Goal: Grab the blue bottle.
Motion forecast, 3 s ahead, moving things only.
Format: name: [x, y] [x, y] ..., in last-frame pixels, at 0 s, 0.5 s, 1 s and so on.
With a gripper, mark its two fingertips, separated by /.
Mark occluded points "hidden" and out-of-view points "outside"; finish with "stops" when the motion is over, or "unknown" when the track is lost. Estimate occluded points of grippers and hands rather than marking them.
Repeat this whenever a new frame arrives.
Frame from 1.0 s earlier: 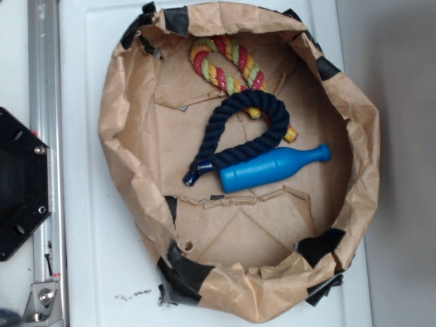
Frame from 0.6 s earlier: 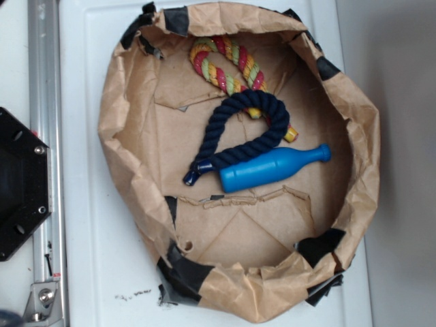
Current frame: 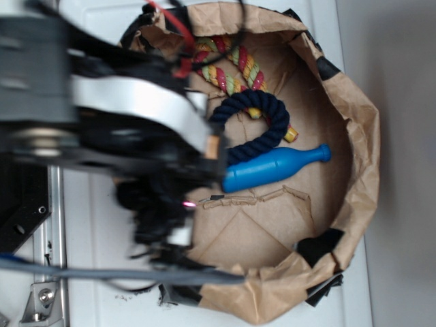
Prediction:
blue plastic bottle: [272, 168] [272, 169] [273, 171] [260, 172] [244, 196] [246, 173] [247, 160]
navy rope loop: [240, 135] hidden [240, 135] [220, 136] [196, 144] [191, 141] [189, 140]
multicolored rope loop: [238, 80] [238, 80] hidden hidden [226, 93] hidden hidden
black robot gripper: [167, 194]/[167, 133] [266, 187]/[257, 136] [282, 186]/[272, 151] [270, 187]/[261, 153] [251, 211]/[244, 177] [263, 191]/[252, 148] [270, 179]/[257, 131]

